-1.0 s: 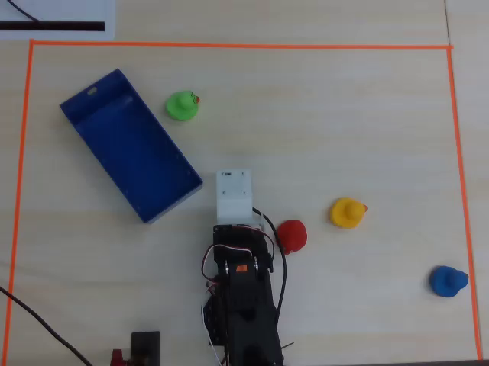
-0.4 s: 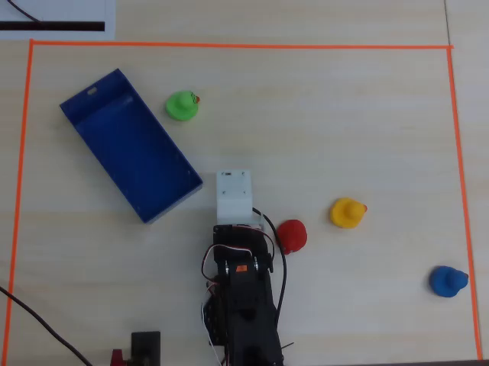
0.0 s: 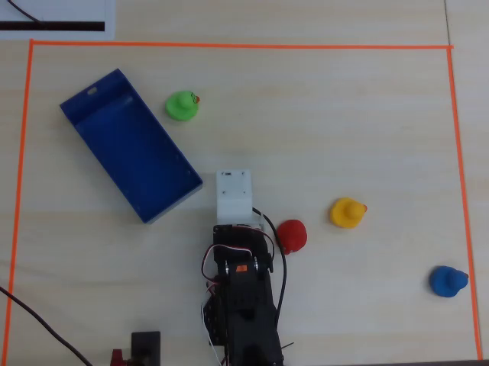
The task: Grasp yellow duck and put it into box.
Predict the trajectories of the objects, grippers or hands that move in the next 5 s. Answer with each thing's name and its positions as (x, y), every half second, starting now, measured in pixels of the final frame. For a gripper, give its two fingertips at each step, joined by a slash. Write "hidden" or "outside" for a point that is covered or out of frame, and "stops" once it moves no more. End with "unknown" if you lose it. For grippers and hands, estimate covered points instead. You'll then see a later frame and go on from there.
gripper: (235, 226)/(235, 226) (235, 226)/(235, 226) (235, 226)/(235, 226) (235, 226)/(235, 226) (232, 227)/(232, 227) (258, 158)/(258, 158) (365, 132)/(358, 124) (394, 190)/(385, 175) (377, 206)/(364, 187) (366, 223)/(354, 205) (372, 207)/(371, 204)

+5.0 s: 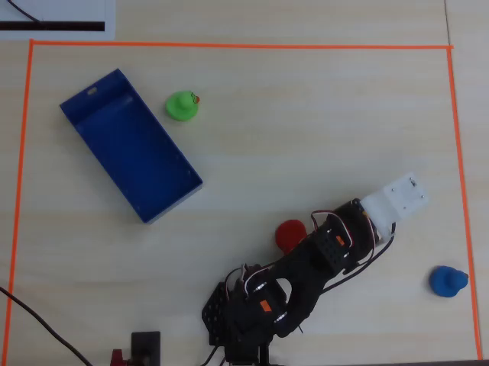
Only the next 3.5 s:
yellow rubber duck: hidden (286, 162) (152, 181) (130, 166) (139, 169) stops
gripper: (372, 211)/(371, 209) (288, 147)/(286, 146) (164, 157)/(161, 157) (138, 138)/(126, 136) (180, 110)/(173, 108) (254, 177)/(254, 177) (237, 220)/(237, 220) (235, 228)/(235, 228)

